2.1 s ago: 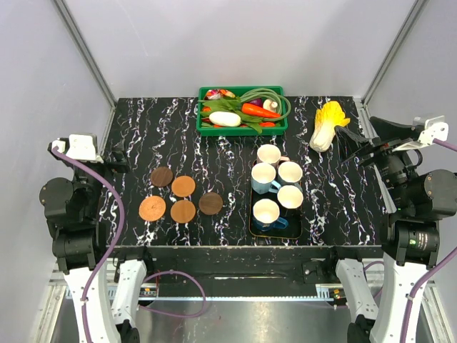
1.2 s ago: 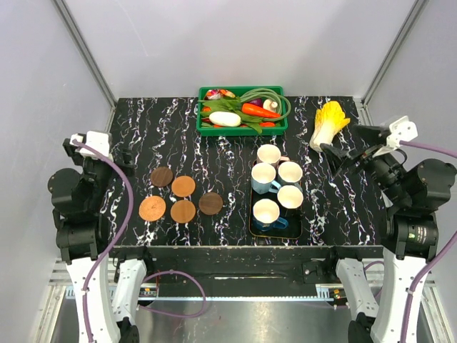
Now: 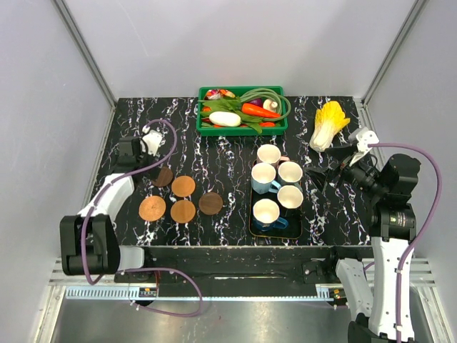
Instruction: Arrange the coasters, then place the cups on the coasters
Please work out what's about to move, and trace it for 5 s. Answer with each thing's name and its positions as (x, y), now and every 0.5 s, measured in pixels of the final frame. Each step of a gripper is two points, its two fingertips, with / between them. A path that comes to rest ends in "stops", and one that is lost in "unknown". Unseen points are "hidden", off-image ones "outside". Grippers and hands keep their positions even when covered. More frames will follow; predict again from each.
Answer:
robot's left gripper: (131, 160)/(154, 170) (134, 157)/(155, 167) (138, 158)/(158, 168) (136, 155)/(156, 166) (134, 154)/(154, 163) (138, 149)/(158, 161) (141, 161)/(160, 174) (136, 156)/(156, 168) (128, 152)/(148, 161) (118, 145)/(142, 153) (157, 176)/(171, 196)

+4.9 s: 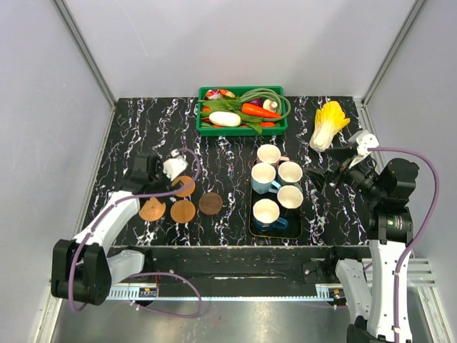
reddish-brown wooden coaster: hidden (151, 168) (151, 168) hidden hidden (151, 168) (151, 168) (151, 168) (149, 168) (141, 168) (136, 168)
light wooden coaster: (184, 186) hidden hidden hidden (189, 156) (189, 156) (189, 156) (189, 156) (189, 154) (187, 144) (185, 137)
light wooden coaster: (183, 212) (183, 212) (182, 205) (179, 191) (176, 177) hidden (174, 171) (174, 171) (173, 171) (164, 169) (158, 168)
dark brown wooden coaster: (211, 204) (211, 204) (211, 204) (211, 204) (211, 204) (211, 204) (211, 204) (209, 201) (200, 185) (186, 166) (176, 154)
robot's left gripper: (151, 173)/(167, 191) (172, 185)/(181, 207) (172, 175)/(182, 196) (166, 152)/(178, 170) (151, 133)/(170, 147) (175, 162)/(192, 181) (198, 186)/(207, 209) (199, 181)/(208, 202) (179, 157)/(194, 174) (151, 140)/(169, 153) (122, 129)/(149, 136)

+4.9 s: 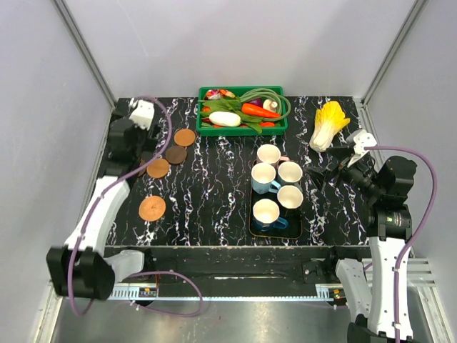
woven orange coaster: (152, 208) (152, 208) (152, 208) (152, 208) hidden (161, 199) (163, 199) (163, 196) (165, 190) stops
robot's left gripper: (122, 128)/(149, 135) (125, 175)/(150, 182) (126, 186)/(149, 195) (133, 191)/(154, 203) (141, 181)/(160, 195) (150, 181)/(168, 196) (146, 179)/(165, 193) (146, 177)/(164, 192) (148, 172)/(166, 186) (150, 172)/(168, 185) (141, 170)/(162, 181)

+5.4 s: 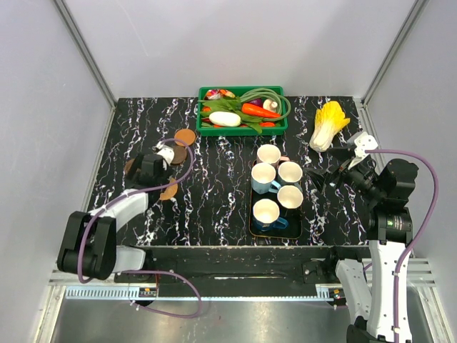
robot's left gripper: (135, 171)/(157, 179) (120, 160)/(143, 167) (115, 164)/(137, 171) (115, 153)/(136, 160) (118, 150)/(138, 157) (120, 143)/(145, 148) (134, 152)/(156, 152) (139, 156)/(159, 151) (139, 162)/(159, 154) (141, 160)/(160, 153) (148, 141)/(167, 136)

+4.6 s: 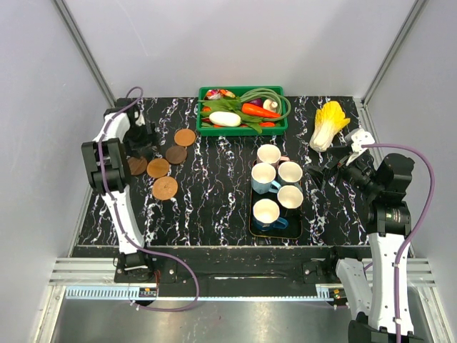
reddish-brown wooden coaster: (136, 166) (136, 166) (136, 166) (136, 166) (139, 162) (149, 153) (161, 149) (161, 149) hidden hidden (161, 148)
robot's left gripper: (141, 157)/(161, 151) (149, 140)/(168, 136) (132, 159)/(154, 154) (127, 181)/(149, 176) (130, 170)/(150, 163) (139, 155)/(159, 149) (152, 143)/(172, 138) (156, 149)/(177, 147) (158, 163)/(179, 164) (153, 168)/(174, 171) (146, 168)/(167, 170)

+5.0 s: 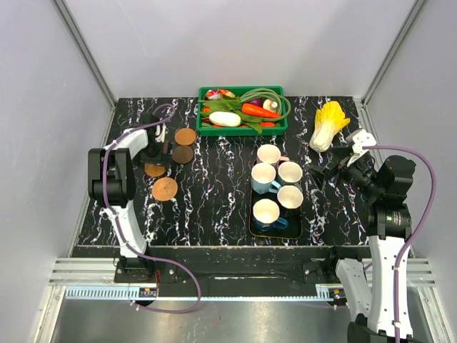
light wooden coaster: (186, 136) (186, 136) (186, 136) (186, 136) (186, 136) (186, 136) (186, 136) (186, 136) (186, 136) (186, 138) (188, 146)
light wooden coaster: (155, 166) (147, 164) (144, 163) hidden hidden hidden (144, 163) stops
dark brown wooden coaster: (183, 154) (183, 154) (183, 154) (183, 154) (183, 154) (183, 154) (183, 154) (183, 154) (183, 154) (183, 156) (181, 164)
robot's left gripper: (144, 168)/(166, 170) (128, 171)/(150, 171) (142, 162)/(164, 166) (150, 178)/(171, 186) (149, 177)/(170, 186) (148, 180)/(169, 189) (131, 160)/(155, 163) (133, 133)/(156, 134) (162, 126)/(183, 129) (164, 132)/(185, 137) (166, 143)/(186, 149)
robot's right gripper: (307, 165)/(328, 148) (307, 165)/(329, 148) (307, 165)/(329, 148) (307, 165)/(329, 148) (307, 165)/(329, 148) (307, 165)/(329, 148) (287, 147)/(304, 129) (243, 126)/(258, 112) (263, 136)/(282, 120) (269, 138)/(289, 121) (270, 138)/(290, 121)

